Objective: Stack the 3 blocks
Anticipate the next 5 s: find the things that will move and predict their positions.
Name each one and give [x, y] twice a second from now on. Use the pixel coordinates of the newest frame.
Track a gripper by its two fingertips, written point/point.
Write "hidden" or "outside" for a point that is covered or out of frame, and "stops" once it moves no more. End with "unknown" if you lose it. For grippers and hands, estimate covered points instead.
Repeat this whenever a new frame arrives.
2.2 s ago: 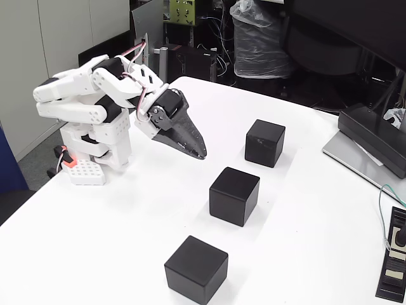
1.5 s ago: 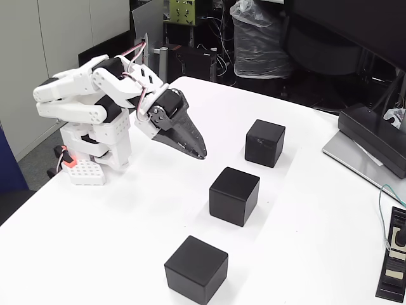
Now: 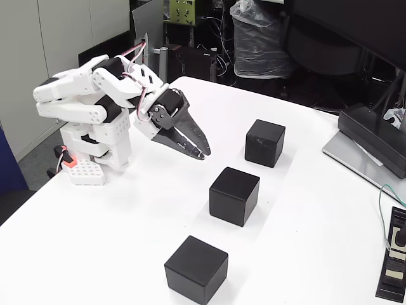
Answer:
black cube: [234, 196] [234, 196] [234, 196] [234, 196] [232, 195] [230, 195] [229, 194] [229, 193] [236, 181] [245, 139] [249, 94]
gripper: [206, 159]/[209, 156] [210, 149]/[226, 131] [207, 109]/[224, 88] [216, 137]/[243, 129] [208, 158]/[250, 156] [209, 191]/[249, 197] [204, 198]/[239, 206] [212, 200]/[239, 204] [217, 194]/[245, 197] [227, 157]/[256, 152] [235, 82]/[261, 68]

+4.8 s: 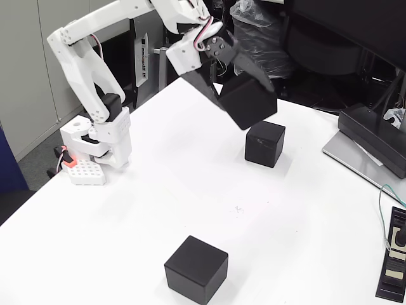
black cube: [248, 100] [251, 84] [256, 104] [262, 110] [263, 112] [266, 115] stops
gripper: [233, 108]/[261, 95] [238, 90]/[264, 81] [243, 111]/[268, 106] [248, 117]/[272, 112] [248, 118]/[273, 115] [249, 118]/[280, 113] [241, 119]/[277, 117] [243, 130]/[285, 126] [183, 192]/[235, 197] [160, 241]/[208, 251] [169, 270]/[214, 281]

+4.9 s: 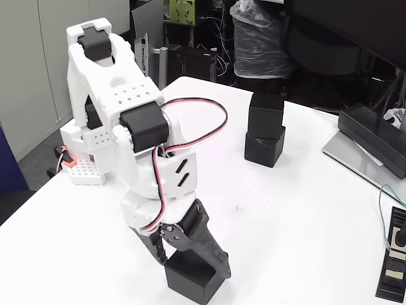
black cube: [196, 269] [191, 270] [184, 265] [177, 229] [185, 183] [214, 132] [243, 80] [256, 64] [257, 71] [259, 78] [259, 79]
gripper: [168, 266]/[214, 277] [168, 274]/[202, 283] [167, 271]/[199, 280] [160, 236]/[194, 243] [165, 167]/[201, 160] [232, 57]/[259, 36] [242, 60]/[267, 48] [246, 82]/[272, 73] [246, 89]/[273, 83] stops

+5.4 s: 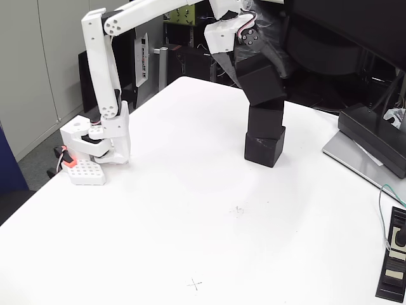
black cube: [259, 79] [270, 88] stops
gripper: [245, 89]/[275, 81] [245, 88]/[283, 78] [245, 74]/[282, 61] [234, 43]/[260, 21] [195, 75]/[195, 75] [157, 160]/[157, 160] [201, 204]/[201, 204] [217, 175]/[217, 175] [221, 160]/[221, 160] [224, 152]/[224, 152] [224, 152]/[224, 152]

